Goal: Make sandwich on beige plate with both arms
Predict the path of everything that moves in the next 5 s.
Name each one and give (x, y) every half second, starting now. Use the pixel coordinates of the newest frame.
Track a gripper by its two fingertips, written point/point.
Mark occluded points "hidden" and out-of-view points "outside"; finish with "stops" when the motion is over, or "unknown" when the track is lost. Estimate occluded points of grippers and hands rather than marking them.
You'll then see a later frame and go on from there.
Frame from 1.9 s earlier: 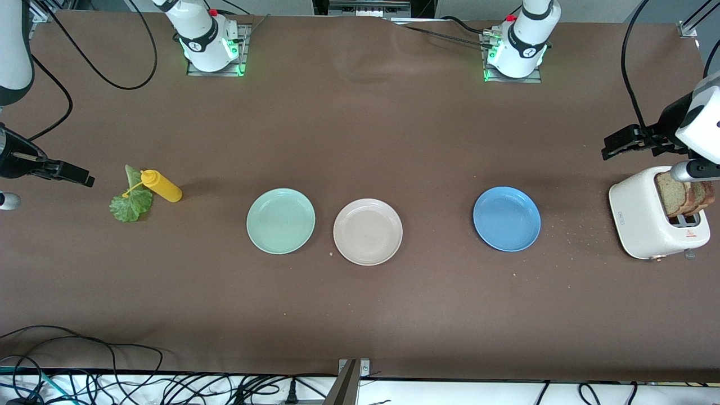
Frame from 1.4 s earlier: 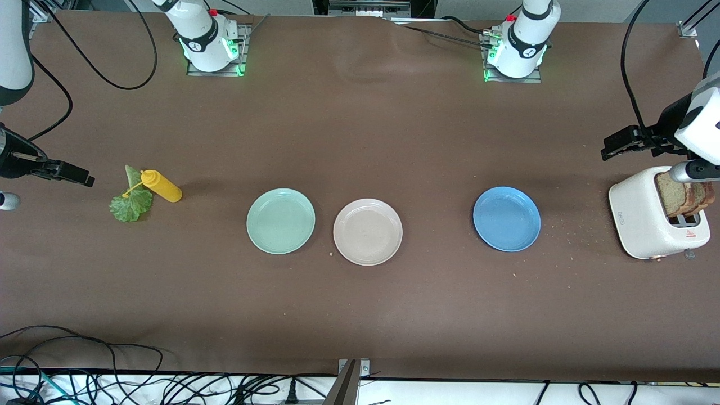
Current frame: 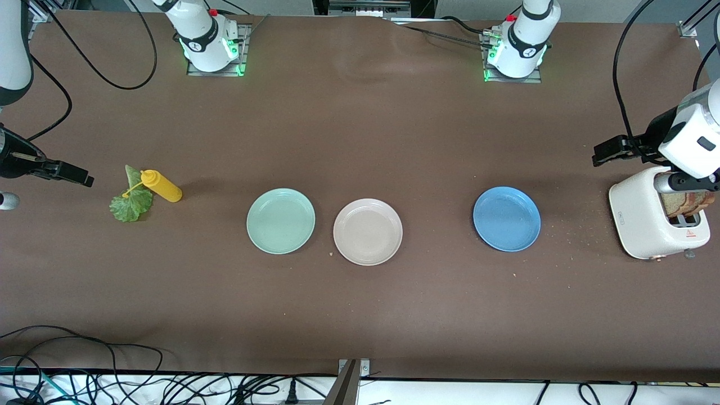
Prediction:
robot's left gripper: (595, 161)/(640, 158) (591, 168)/(634, 165) (604, 172)/(644, 165) (640, 172)/(681, 162) (663, 171)/(705, 164) (666, 183)/(706, 176) (669, 190)/(707, 182) (660, 198)/(697, 192) (659, 195)/(690, 190) (675, 190)/(681, 189) (685, 187)/(690, 187)

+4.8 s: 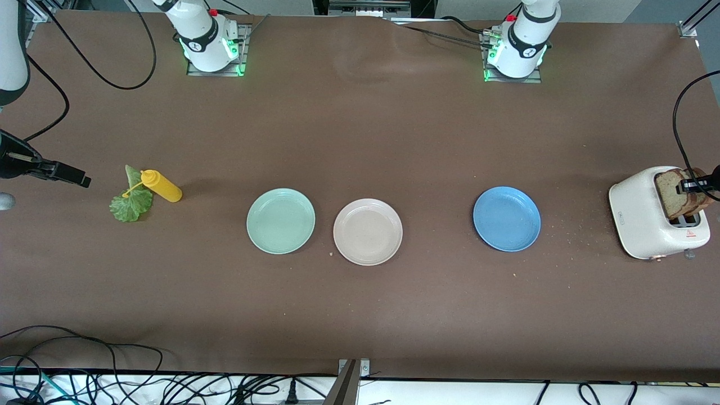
light brown bread slice: (672, 195) (675, 191) (616, 190) (551, 193) (515, 207) (483, 209) (453, 207) (418, 210) (398, 208) (382, 215) (371, 222)
robot's left gripper: (679, 189)/(684, 189) (686, 181)/(690, 181) (630, 178)/(633, 178) (563, 184)/(565, 184) (530, 201)/(531, 202) (498, 203)/(500, 203) (469, 200)/(470, 200) (434, 202)/(435, 201) (413, 200)/(414, 200) (387, 202)/(388, 201) (384, 214)/(385, 214)
robot's right gripper: (49, 176)/(86, 183) (49, 176)/(86, 183) (49, 176)/(86, 183) (49, 176)/(86, 183) (49, 176)/(86, 183) (49, 176)/(86, 183) (49, 175)/(86, 183) (50, 176)/(87, 184) (67, 186)/(101, 194) (76, 191)/(108, 199) (91, 188)/(120, 196)

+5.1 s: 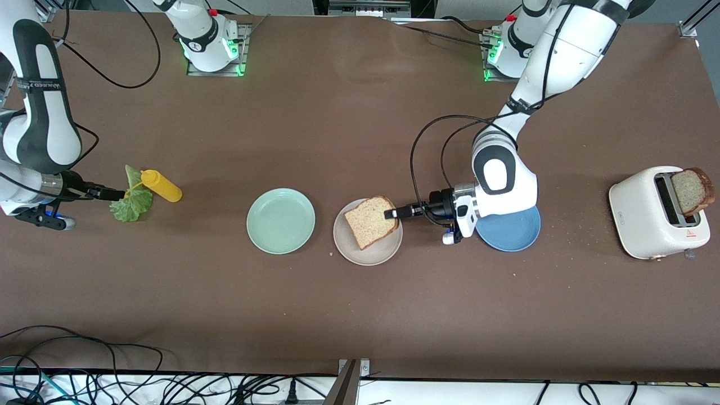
green lettuce leaf: (132, 198) (132, 198) (132, 198) (131, 198) (119, 202) (106, 206) (119, 214) (131, 223) (194, 240) (252, 242) (309, 245)
robot's left gripper: (385, 215)/(386, 215) (383, 221)/(384, 221) (381, 219)/(382, 219) (383, 221)/(392, 221) (399, 224)/(413, 227) (426, 223)/(443, 230) (493, 223)/(516, 233) (559, 220)/(589, 231) (604, 209)/(643, 222) (631, 189)/(676, 203) (623, 184)/(669, 200)
robot's right gripper: (92, 186)/(121, 194) (106, 182)/(134, 189) (108, 180)/(135, 186) (117, 180)/(140, 185) (130, 182)/(132, 183) (110, 186)/(111, 186) (71, 179)/(73, 180) (125, 199)/(127, 199) (197, 222)/(199, 221) (253, 236)/(254, 236) (313, 235)/(314, 234)

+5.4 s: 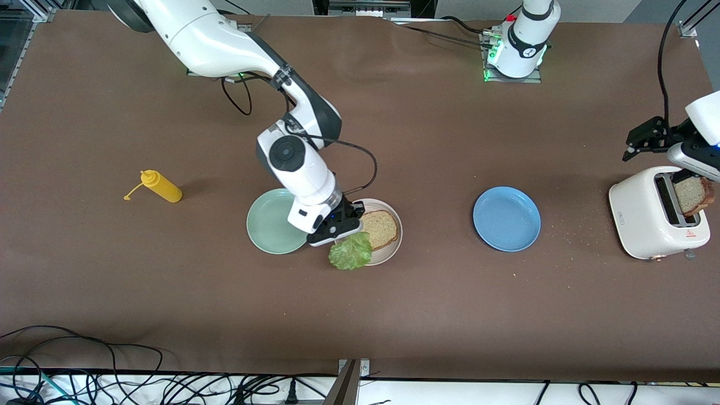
green lettuce leaf: (351, 246) (364, 244) (374, 243) stops
robot's left gripper: (626, 158)/(672, 178) (625, 149)/(669, 170) (624, 148)/(667, 170) (623, 148)/(666, 170) (622, 149)/(665, 170) (626, 150)/(669, 171) (649, 164)/(691, 180) (688, 174)/outside (712, 176)/outside (714, 180)/outside outside
robot's right gripper: (348, 228)/(349, 228) (359, 234)/(360, 233) (364, 230)/(365, 229) (353, 237)/(369, 229) (307, 248)/(340, 236) (218, 240)/(257, 235) (109, 224)/(150, 224) (68, 213)/(107, 204) (64, 203)/(82, 178) (100, 196)/(105, 164) (115, 199)/(116, 168)

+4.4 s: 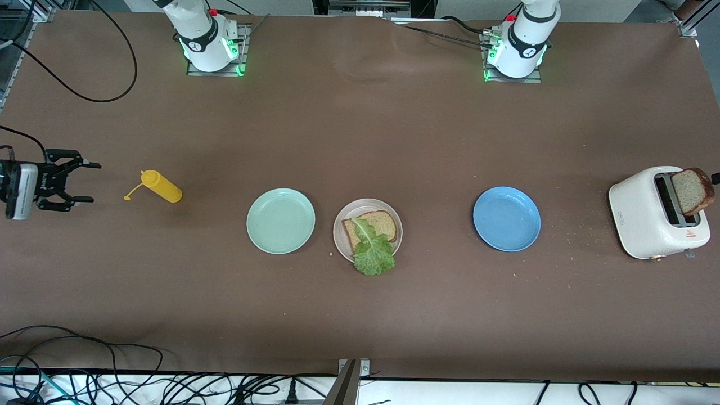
yellow mustard bottle: (162, 187) (162, 187) (162, 187) (162, 187) (162, 187) (164, 192) (178, 209) (218, 226) (268, 230) (298, 230) (302, 229)
robot's left gripper: (715, 180)/outside (719, 178)/outside (718, 187)/outside (713, 194)/outside (699, 197)/outside (694, 198)/outside (696, 197)/(714, 195) (702, 196)/(706, 196) (705, 197)/(708, 196) (716, 197)/(719, 196) (718, 200)/outside
robot's right gripper: (94, 198)/(101, 167) (109, 197)/(110, 166) (129, 205)/(131, 175) (150, 210)/(151, 181) (163, 206)/(163, 178) (173, 206)/(173, 181) (189, 214)/(189, 206) (222, 235)/(222, 227) (264, 230)/(266, 225) (284, 234)/(286, 229) (295, 234)/(296, 229)

